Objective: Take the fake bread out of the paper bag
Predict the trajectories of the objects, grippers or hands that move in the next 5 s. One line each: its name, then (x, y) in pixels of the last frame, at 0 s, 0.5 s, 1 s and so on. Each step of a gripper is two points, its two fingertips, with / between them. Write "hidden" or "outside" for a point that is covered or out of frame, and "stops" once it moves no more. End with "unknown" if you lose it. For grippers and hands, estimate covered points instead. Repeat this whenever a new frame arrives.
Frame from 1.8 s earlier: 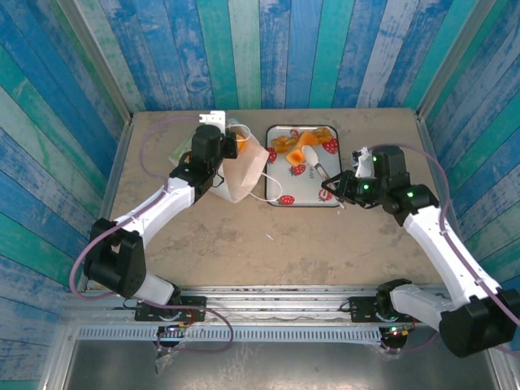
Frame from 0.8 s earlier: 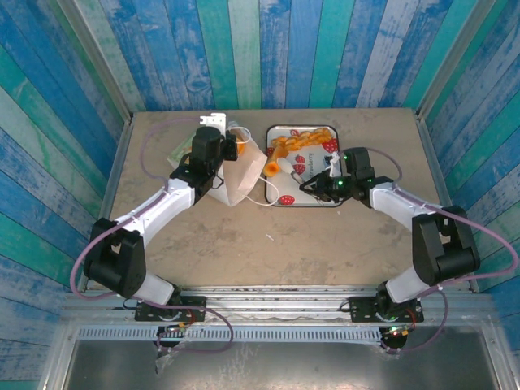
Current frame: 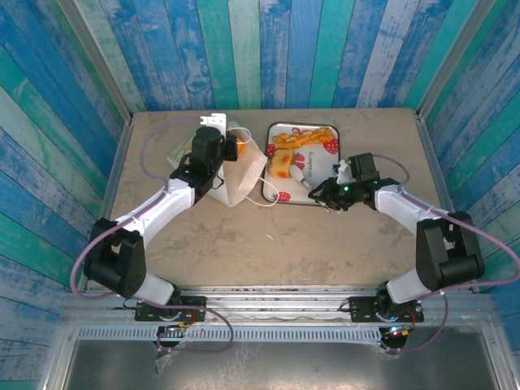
white-tipped tongs: (310, 188) (318, 191) (317, 184) (315, 178) (315, 175) (300, 180) (282, 187) (264, 188) (258, 180) (251, 175) (249, 174)
robot's left gripper: (229, 133)/(229, 133) (229, 133)/(229, 133) (230, 135)/(230, 135) (231, 137)/(231, 137) (233, 139)/(233, 139) stops
robot's right gripper: (310, 196)/(316, 200) (318, 197)/(325, 202) (321, 197)/(325, 200) (314, 183)/(318, 186) (311, 178)/(315, 180) (318, 181)/(322, 182) (293, 202)/(300, 199) (271, 200)/(279, 195) (266, 192)/(277, 185) (261, 187)/(273, 179) (260, 185)/(271, 178)

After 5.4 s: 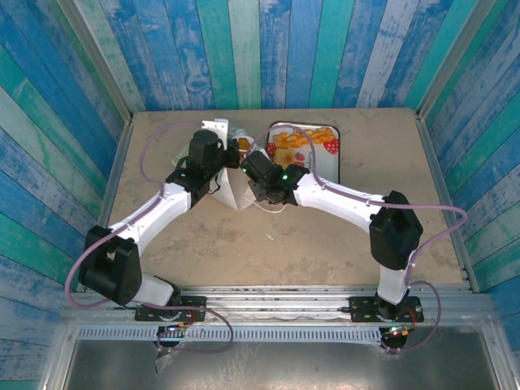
white-tipped tongs: (247, 173) (249, 173) (254, 178) (262, 188) (272, 189) (282, 185) (309, 178) (335, 174) (334, 177) (332, 177) (331, 171)
round pumpkin-shaped bun: (239, 149) (238, 149) (237, 157) (240, 164) (246, 162) (253, 155) (286, 147) (316, 144) (312, 154) (308, 159) (307, 156)
robot's right gripper: (260, 182)/(269, 177) (256, 182)/(265, 178) (259, 190)/(267, 187) (264, 198)/(272, 196) (275, 197)/(282, 197) (284, 195)/(291, 195) (308, 189)/(314, 190) (334, 182)/(339, 186) (331, 187)/(336, 191) (330, 179)/(335, 185) (329, 172)/(335, 180)

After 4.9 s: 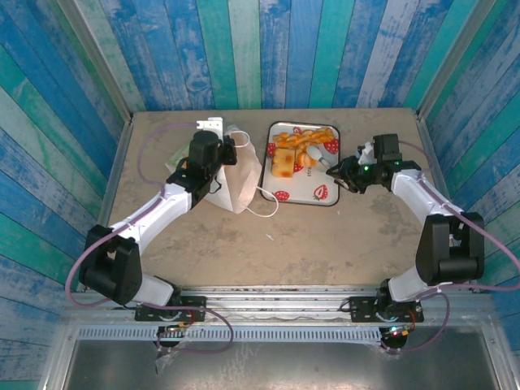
white-tipped tongs: (331, 169) (334, 179) (333, 182) (330, 182) (327, 181) (318, 185) (296, 185) (275, 185) (257, 185) (251, 183) (250, 182)
robot's right gripper: (328, 173)/(335, 180) (332, 183)/(337, 188) (334, 189)/(337, 193) (327, 186)/(331, 189) (323, 184)/(327, 188) (317, 191)/(321, 194) (265, 195)/(270, 195) (260, 194)/(266, 194) (259, 193)/(267, 194) (250, 190)/(259, 192) (250, 189)/(258, 192)

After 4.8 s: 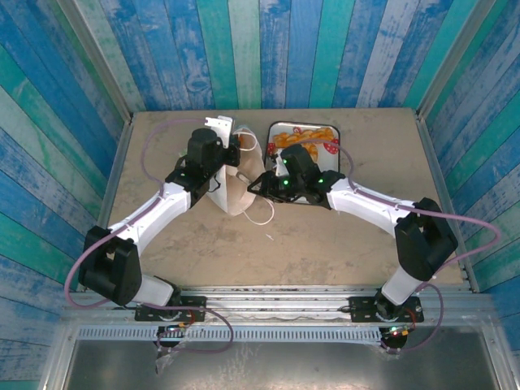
white-tipped tongs: (250, 183) (249, 181) (244, 178) (249, 179) (254, 181) (259, 185) (268, 194) (283, 203) (297, 199) (312, 192) (326, 184)
long orange bread loaf: (229, 154) (232, 154) (232, 155) (234, 156) (236, 157) (238, 160) (243, 169) (255, 175) (275, 174) (297, 173) (318, 171)
robot's left gripper: (237, 136)/(237, 136) (238, 136)/(238, 136) (239, 137)/(239, 137) (238, 138)/(238, 138) (235, 134)/(235, 134) (232, 133)/(232, 133) (225, 131)/(225, 131) (222, 130)/(222, 130) (221, 130)/(221, 130) (224, 134)/(224, 134) (224, 135)/(224, 135)
robot's right gripper: (249, 189)/(257, 192) (250, 187)/(258, 192) (243, 182)/(252, 187) (246, 184)/(251, 187) (257, 185)/(263, 187) (263, 193)/(270, 194) (273, 206)/(280, 206) (289, 214)/(295, 213) (329, 213)/(337, 213) (345, 204)/(355, 203) (335, 193)/(344, 190)

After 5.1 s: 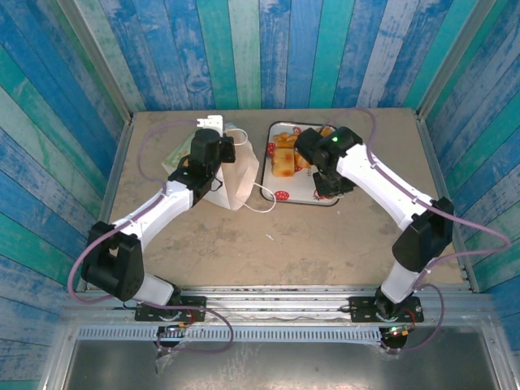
white-tipped tongs: (329, 183) (329, 182) (328, 181) (327, 180) (334, 182) (336, 186) (337, 185) (341, 183) (342, 182) (340, 181) (335, 175)
robot's right gripper: (335, 192)/(344, 189) (329, 193)/(340, 189) (322, 188)/(335, 183) (320, 183)/(333, 179) (334, 189)/(347, 188) (334, 193)/(346, 195) (335, 193)/(343, 194) (339, 192)/(348, 192) (341, 192)/(351, 191) (343, 190)/(354, 190) (343, 185)/(354, 185)

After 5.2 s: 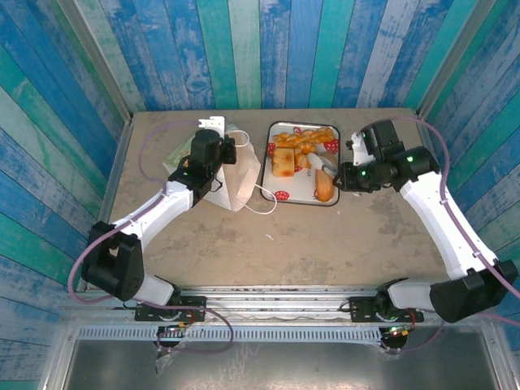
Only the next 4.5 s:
white-tipped tongs: (333, 173) (275, 186) (251, 188) (243, 188) (236, 191) (241, 190) (245, 189) (250, 188) (259, 183) (283, 190)
oval orange bread: hidden hidden (219, 169) (219, 169) (219, 169) (221, 171) (223, 173) (226, 173) (233, 167) (253, 169)
robot's right gripper: (334, 182)/(343, 183) (280, 196)/(288, 195) (253, 196)/(262, 196) (245, 197)/(255, 197) (238, 198)/(248, 199) (239, 199)/(244, 199) (243, 196)/(249, 196) (252, 195)/(258, 195) (262, 192)/(268, 192) (284, 200)/(291, 199)

